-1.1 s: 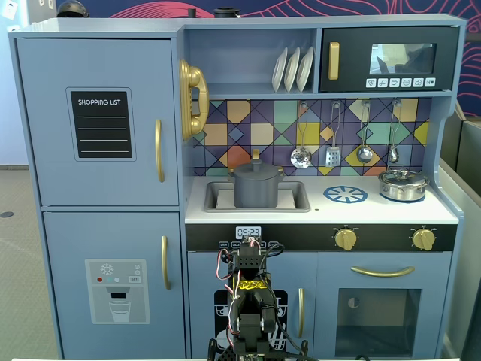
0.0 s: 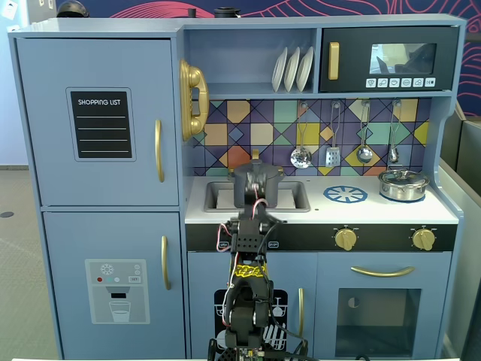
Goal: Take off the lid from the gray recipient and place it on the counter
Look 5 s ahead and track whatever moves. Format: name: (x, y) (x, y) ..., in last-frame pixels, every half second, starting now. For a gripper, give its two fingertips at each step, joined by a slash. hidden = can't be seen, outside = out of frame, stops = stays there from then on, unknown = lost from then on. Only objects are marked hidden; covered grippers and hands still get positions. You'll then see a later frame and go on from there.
gray pot lid: (256, 170) (256, 170) (256, 170) (256, 170) (256, 167) (256, 163) (282, 156) (317, 169) (335, 189) (337, 201) (336, 205)
black robot gripper: (261, 197)/(252, 197) (265, 172)/(249, 172) (268, 164)/(251, 164) (265, 163)/(252, 163) (262, 161)/(252, 161) (261, 156)/(252, 156) (287, 150)/(278, 149) (321, 162)/(313, 161) (340, 182)/(331, 180) (342, 194)/(333, 193) (343, 198)/(331, 196)

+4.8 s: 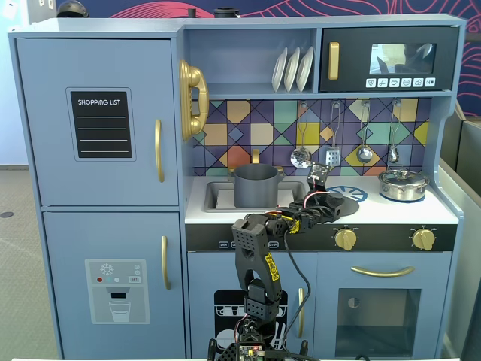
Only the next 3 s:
black robot gripper: (342, 198)/(332, 196) (343, 199)/(330, 196) (339, 187)/(323, 185) (334, 175)/(317, 174) (293, 217)/(282, 216) (260, 256)/(254, 255) (255, 265)/(250, 265)

